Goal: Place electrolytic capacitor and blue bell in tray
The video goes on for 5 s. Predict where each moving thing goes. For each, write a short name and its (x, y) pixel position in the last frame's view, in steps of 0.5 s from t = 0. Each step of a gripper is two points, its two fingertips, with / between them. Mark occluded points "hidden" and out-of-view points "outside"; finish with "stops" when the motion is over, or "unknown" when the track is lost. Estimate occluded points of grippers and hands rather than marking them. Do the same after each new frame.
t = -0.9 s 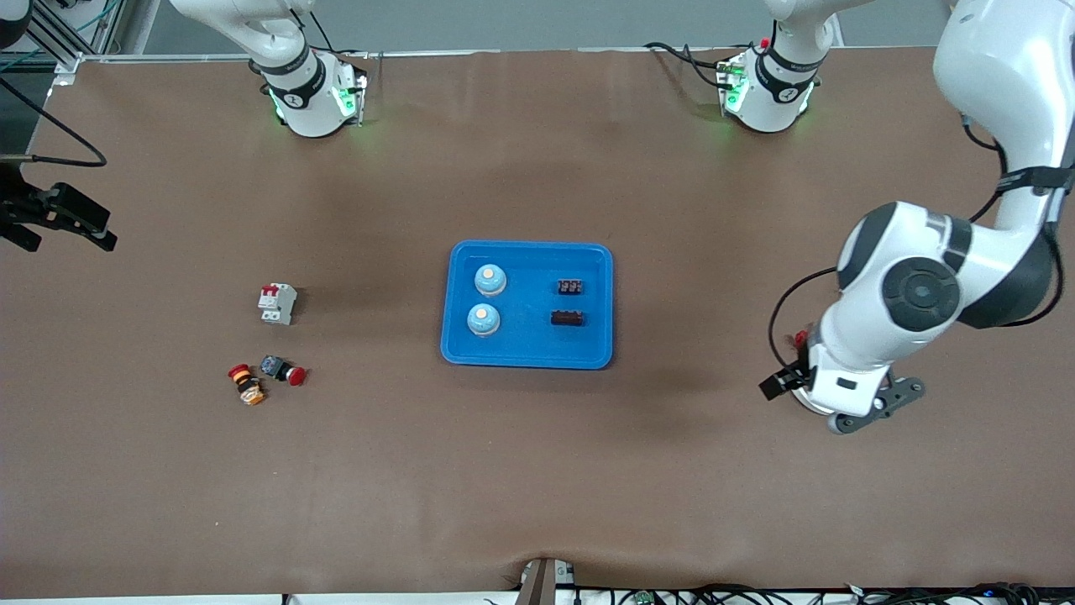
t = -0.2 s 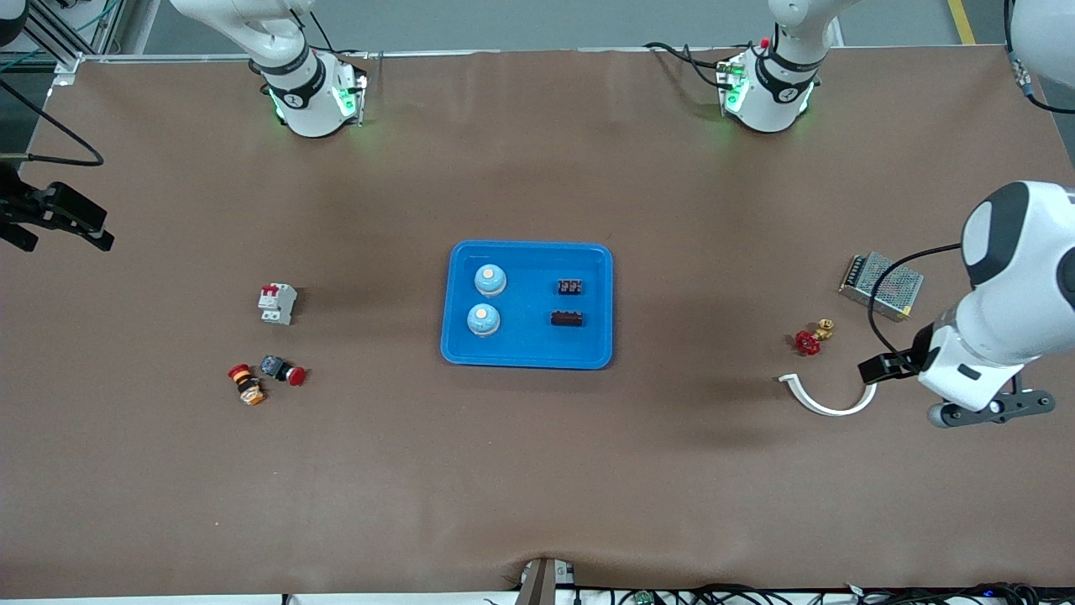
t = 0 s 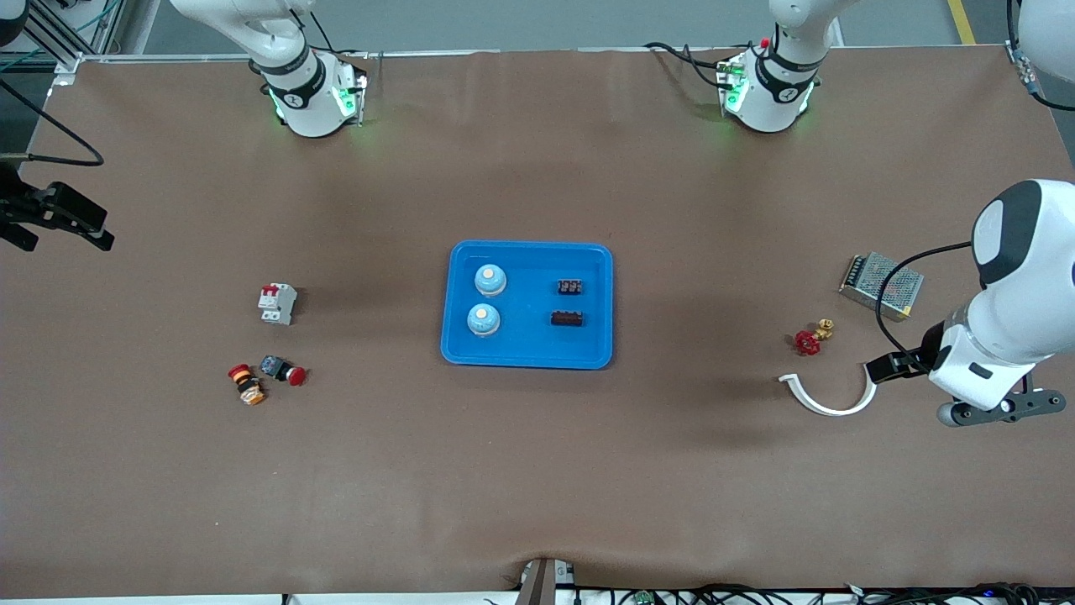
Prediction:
robot's left gripper: (878, 378)/(937, 368) (890, 376)/(949, 366) (913, 359)/(975, 355) (924, 332)/(990, 328) (928, 289)/(1000, 287) (940, 265)/(1013, 268) (940, 256)/(1013, 257) (943, 255)/(1015, 255) (942, 247)/(1017, 248) (941, 245)/(1016, 245) (928, 241)/(1002, 243)

